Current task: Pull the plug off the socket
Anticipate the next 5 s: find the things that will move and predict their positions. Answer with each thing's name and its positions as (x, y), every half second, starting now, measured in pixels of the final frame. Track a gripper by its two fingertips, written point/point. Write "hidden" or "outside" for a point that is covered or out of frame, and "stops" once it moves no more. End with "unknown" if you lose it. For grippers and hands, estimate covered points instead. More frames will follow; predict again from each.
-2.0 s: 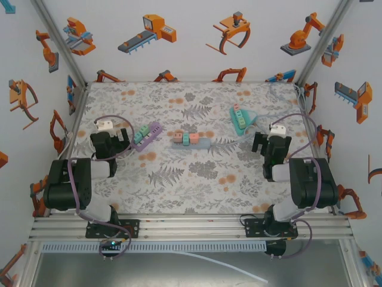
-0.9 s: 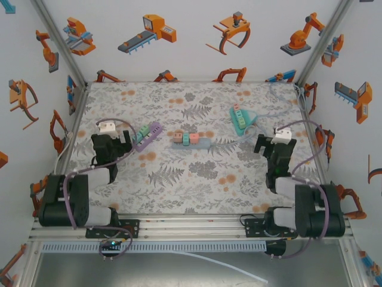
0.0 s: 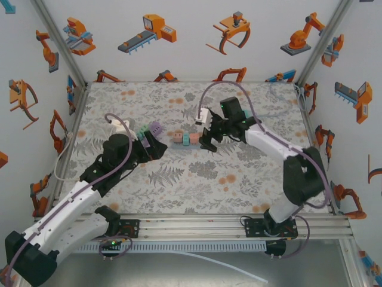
light blue power strip: (191, 143) (191, 144) (191, 152) (190, 172) (189, 178) (189, 178) (187, 177) (187, 175) (188, 172) stops
salmon pink plug: (194, 138) (194, 138) (194, 139) hidden hidden (192, 172) (190, 170) (189, 168) hidden (192, 163) (192, 163)
teal plug: (186, 139) (186, 140) (185, 148) (184, 168) (183, 173) (183, 172) (181, 170) (181, 168) hidden (184, 161) (184, 161)
dusty pink plug: (178, 138) (178, 138) (177, 146) (176, 165) (175, 170) (175, 170) (172, 168) (172, 167) (174, 164) stops
robot's left gripper: (143, 139)/(160, 136) (138, 144)/(157, 143) (136, 146)/(155, 144) (137, 148)/(157, 146) (139, 148)/(158, 146) (143, 157)/(162, 157) (149, 161)/(167, 162) (157, 163)/(170, 164) (158, 167)/(170, 169) (156, 161)/(168, 162) (155, 162)/(168, 163)
robot's right gripper: (195, 142)/(200, 123) (195, 147)/(196, 135) (196, 156)/(196, 148) (193, 178)/(195, 169) (191, 181)/(193, 170) (187, 175)/(188, 164) (181, 170)/(182, 161) (181, 173)/(182, 161) (183, 176)/(184, 164) (181, 175)/(181, 168) (186, 189)/(187, 175)

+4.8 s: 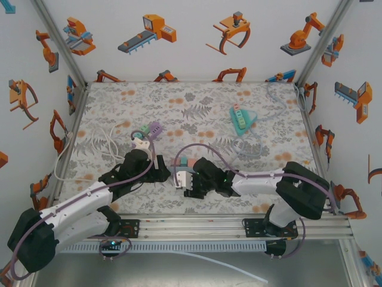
light blue power strip: (189, 171) (189, 171) (187, 173) (183, 180) (179, 186) (177, 187) (177, 187) (180, 190) (185, 191) stops
salmon pink plug: (192, 163) hidden (189, 166) (186, 171) (182, 176) (180, 177) (180, 178) (183, 180) (187, 181) stops
teal plug: (184, 161) (184, 161) (181, 163) (177, 171) (173, 176) (171, 178) (171, 178) (175, 180) (179, 181) (179, 183) (179, 185)
dusty pink plug: (175, 162) (175, 161) (173, 164) (169, 171) (164, 176) (162, 177) (162, 177) (166, 179) (170, 180) stops
robot's left gripper: (155, 163)/(168, 163) (153, 160)/(166, 160) (152, 165)/(165, 164) (149, 169)/(162, 166) (152, 179)/(160, 178) (148, 180)/(157, 176) (145, 184)/(152, 177) (151, 182)/(155, 177) (155, 184)/(159, 180) stops
robot's right gripper: (182, 193)/(183, 182) (190, 175)/(193, 162) (187, 176)/(187, 169) (181, 187)/(180, 180) (178, 193)/(178, 186) (176, 194)/(176, 187) (175, 195)/(175, 187) (177, 204)/(179, 191) (178, 182)/(187, 169) (182, 183)/(189, 173) (183, 181)/(185, 176)

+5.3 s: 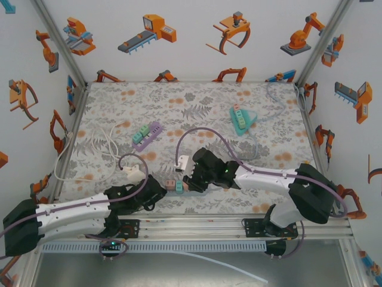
light blue power strip: (185, 191) (185, 191) (187, 191) (189, 190) (190, 190) (195, 188) (196, 187) (198, 186) (201, 186) (204, 186) (195, 184)
teal plug: (179, 187) (179, 187) (181, 186) (183, 185) (184, 183) (188, 182) (190, 181) (192, 181) (194, 180) (196, 180) (187, 177)
dusty pink plug: (170, 185) (171, 185) (172, 183) (174, 182) (175, 181) (180, 178) (181, 176) (184, 175) (187, 175) (189, 174) (180, 172)
robot's left gripper: (155, 187)/(161, 183) (154, 187)/(162, 183) (159, 185)/(164, 182) (162, 183)/(166, 181) (164, 181)/(167, 179) (168, 178)/(171, 176) (169, 176)/(172, 174) (170, 176)/(173, 174) (175, 173)/(177, 171) (172, 176)/(178, 173) (152, 184)/(164, 180)
robot's right gripper: (182, 184)/(184, 178) (182, 184)/(184, 178) (183, 186)/(185, 180) (186, 186)/(187, 180) (188, 185)/(189, 178) (180, 184)/(181, 173) (189, 183)/(191, 173) (187, 180)/(189, 174) (192, 178)/(194, 172) (193, 179)/(195, 173) (183, 177)/(185, 171)

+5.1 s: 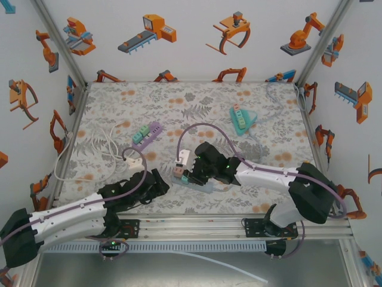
robot's left gripper: (152, 181)/(164, 177) (157, 176)/(169, 171) (161, 176)/(169, 171) (162, 177)/(169, 172) (162, 176)/(169, 172) (163, 176)/(169, 172) (163, 176)/(169, 172) stops
robot's right gripper: (182, 176)/(184, 170) (178, 176)/(180, 170) (177, 176)/(179, 170) (174, 176)/(178, 166) (174, 179)/(179, 165) (175, 177)/(180, 164) (182, 186)/(185, 175) (182, 182)/(184, 174) (180, 182)/(185, 170) (178, 178)/(182, 168) (179, 175)/(182, 169)

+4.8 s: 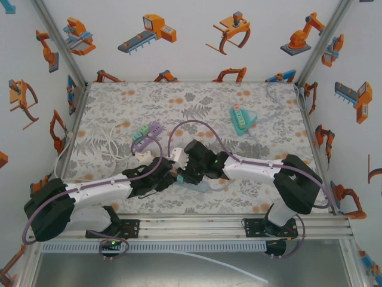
salmon pink plug: hidden hidden hidden (203, 147) (208, 158) (208, 158) hidden hidden hidden hidden hidden
robot's left gripper: (165, 175)/(170, 171) (166, 176)/(171, 172) (167, 175)/(171, 172) (162, 175)/(170, 170) (150, 166)/(162, 161) (149, 168)/(161, 162) (151, 169)/(162, 164) (155, 172)/(166, 167) (164, 172)/(171, 168) (171, 173)/(176, 169) (171, 173)/(176, 169)
robot's right gripper: (179, 175)/(182, 170) (179, 175)/(183, 169) (182, 174)/(186, 168) (199, 140)/(204, 138) (203, 147)/(213, 146) (186, 151)/(195, 142) (174, 174)/(180, 162) (173, 175)/(176, 167) (173, 173)/(177, 165) (176, 173)/(180, 165) (175, 166)/(180, 159)

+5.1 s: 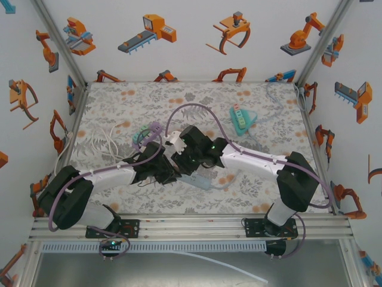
robot's left gripper: (171, 173)/(175, 169) (167, 171)/(174, 166) (151, 165)/(161, 162) (146, 166)/(161, 166) (142, 165)/(159, 164) (139, 166)/(157, 163) (142, 167)/(160, 163) (152, 163)/(166, 160) (156, 166)/(169, 163) (156, 166)/(168, 163) (159, 164)/(171, 161)
robot's right gripper: (174, 164)/(179, 157) (191, 140)/(198, 135) (209, 138)/(217, 139) (206, 138)/(213, 142) (209, 133)/(220, 139) (182, 140)/(193, 133) (166, 163)/(173, 151) (167, 165)/(171, 158) (167, 165)/(171, 157) (167, 165)/(170, 160) (169, 166)/(172, 160)

